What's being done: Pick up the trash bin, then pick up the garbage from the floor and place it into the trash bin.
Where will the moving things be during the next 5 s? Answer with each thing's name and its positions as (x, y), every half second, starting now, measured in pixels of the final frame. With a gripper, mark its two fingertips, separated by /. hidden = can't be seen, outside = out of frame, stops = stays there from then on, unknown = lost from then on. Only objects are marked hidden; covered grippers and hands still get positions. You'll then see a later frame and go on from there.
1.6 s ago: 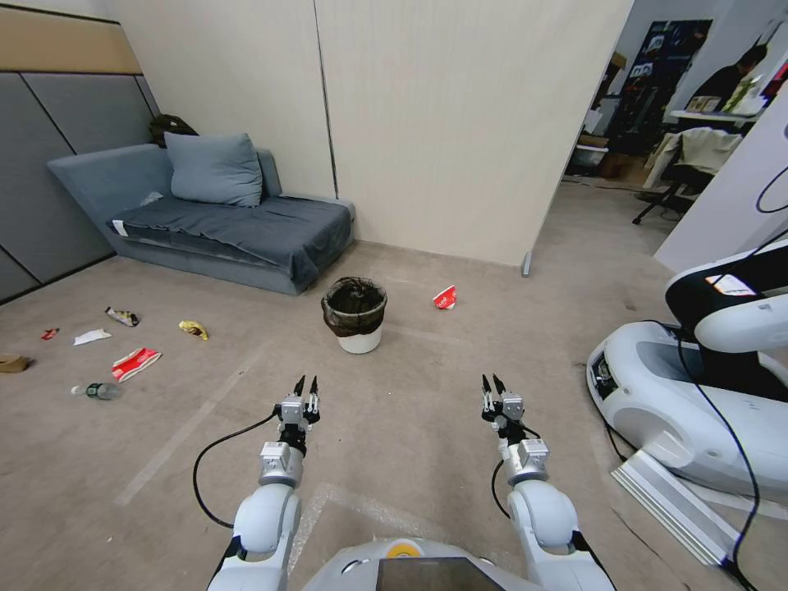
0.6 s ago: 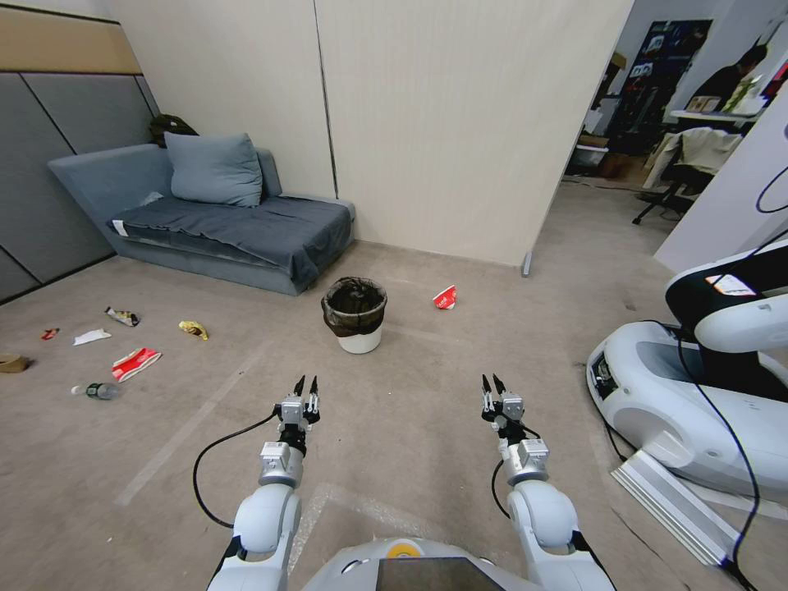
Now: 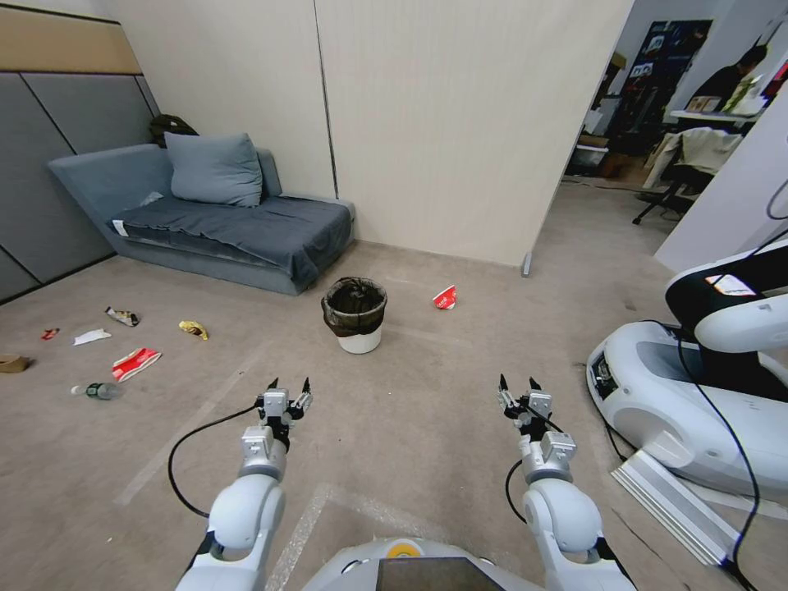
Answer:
white trash bin with black liner: (355, 315) (355, 315) (354, 321) (352, 336) (349, 353) (345, 377) stops
crushed red paper cup: (446, 298) (446, 298) (447, 303) (450, 314) (452, 326) (457, 344) stops
robot's left gripper: (274, 382)/(307, 382) (255, 390)/(300, 390) (255, 389)/(299, 389) (256, 388)/(300, 389) (256, 388)/(300, 389) (256, 388)/(300, 389) (255, 382)/(299, 383) (277, 358)/(317, 359) (303, 349)/(337, 349) (313, 355)/(345, 354) (309, 360)/(341, 358)
robot's right gripper: (531, 380)/(499, 377) (534, 382)/(491, 378) (533, 380)/(490, 377) (532, 379)/(490, 376) (532, 382)/(489, 378) (531, 381)/(489, 378) (533, 381)/(490, 378) (528, 390)/(487, 387) (524, 394)/(483, 392) stops

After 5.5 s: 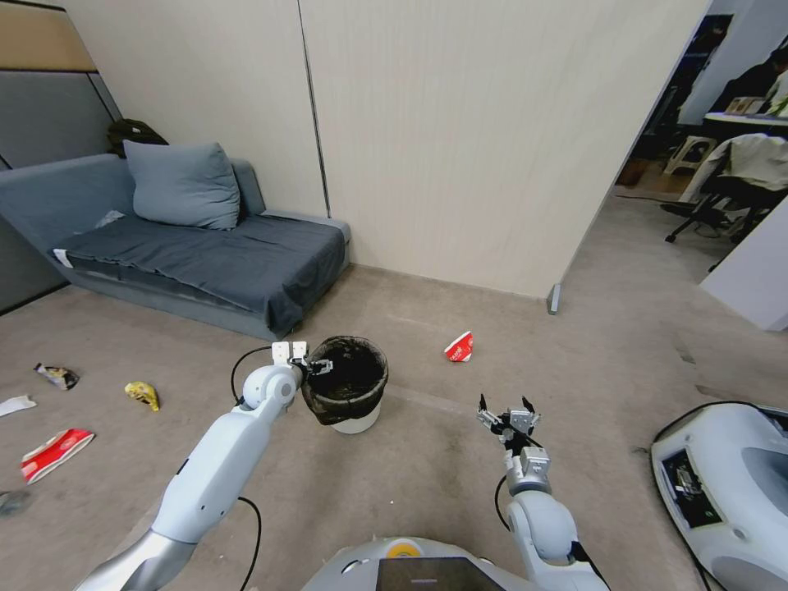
white trash bin with black liner: (346, 383) (346, 383) (346, 383) (346, 384) (346, 373) (348, 354) stops
crushed red paper cup: (459, 348) (459, 348) (459, 348) (459, 348) (459, 348) (459, 348) (459, 348) (460, 351) (465, 368) (477, 409) (487, 442)
robot's left gripper: (300, 364)/(332, 362) (295, 371)/(324, 368) (305, 375)/(317, 373) (311, 374)/(313, 374) (311, 370)/(311, 370) (310, 332)/(310, 332) (309, 332)/(310, 332) (307, 336)/(307, 336) stops
robot's right gripper: (521, 398)/(481, 396) (521, 399)/(481, 396) (522, 399)/(482, 396) (522, 398)/(482, 396) (523, 398)/(482, 396) (525, 396)/(485, 393) (529, 395)/(488, 392) (531, 391)/(490, 388) stops

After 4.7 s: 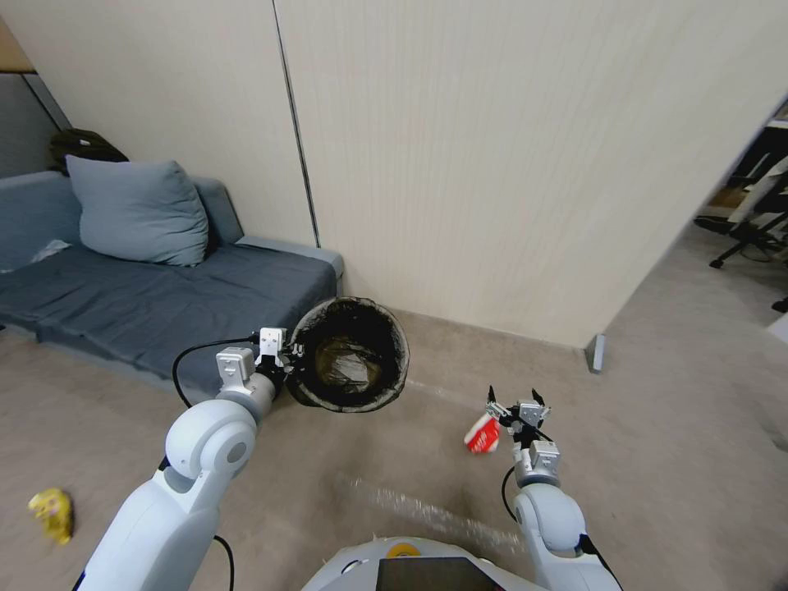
white trash bin with black liner: (347, 355) (347, 357) (346, 357) (344, 359) (343, 361) (343, 366) stops
crushed red paper cup: (484, 433) (489, 447) stops
robot's right gripper: (531, 390)/(490, 387) (540, 392)/(499, 387) (533, 394)/(494, 389) (499, 408)/(468, 396) (487, 416)/(457, 402) (501, 422)/(470, 409) (508, 433)/(477, 419) (511, 443)/(480, 428) (508, 446)/(478, 432) (504, 454)/(476, 442) (499, 451)/(482, 444)

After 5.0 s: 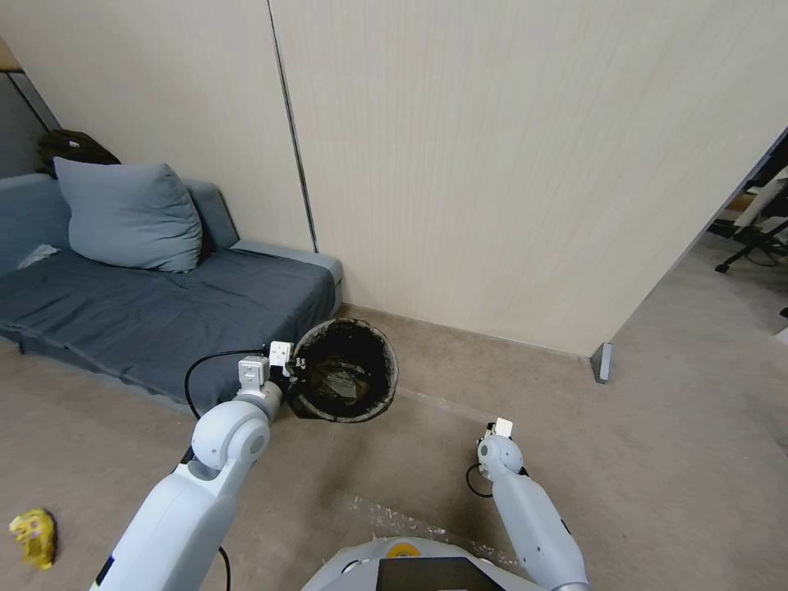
crushed red paper cup: (494, 446) (496, 444) (499, 434) (503, 383) (449, 341) (380, 303) (319, 339) (314, 358) (324, 376) (328, 395) (328, 399)
robot's right gripper: (499, 451)/(482, 444) (495, 446)/(489, 444) (492, 443)/(492, 443) (496, 420)/(495, 420) (487, 339)/(487, 339) (386, 292)/(386, 292) (318, 328)/(317, 328) (305, 354)/(300, 355) (327, 351)/(302, 360) (339, 333)/(300, 345) (440, 251)/(399, 254)

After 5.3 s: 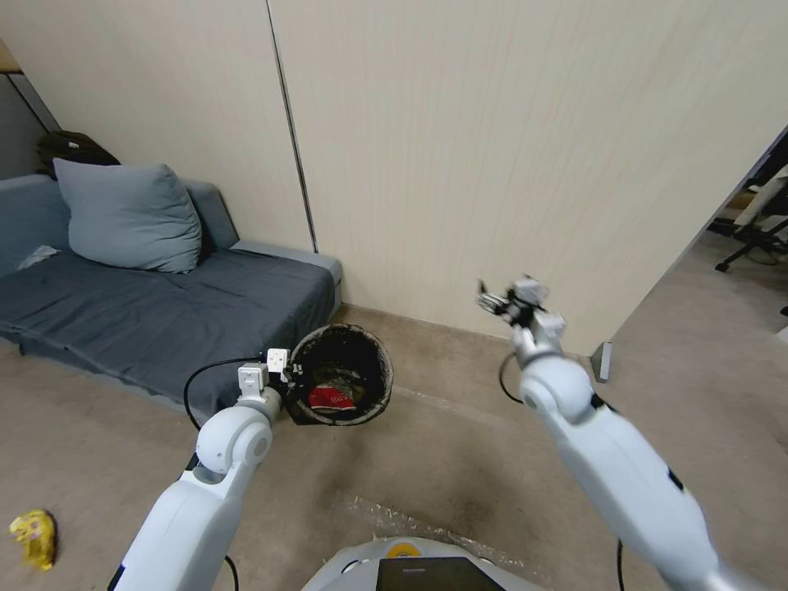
robot's right gripper: (522, 275)/(478, 280) (590, 338)/(539, 336) (589, 347)/(539, 342) (587, 350)/(538, 345) (585, 351)/(536, 346) (580, 350)/(532, 346) stops

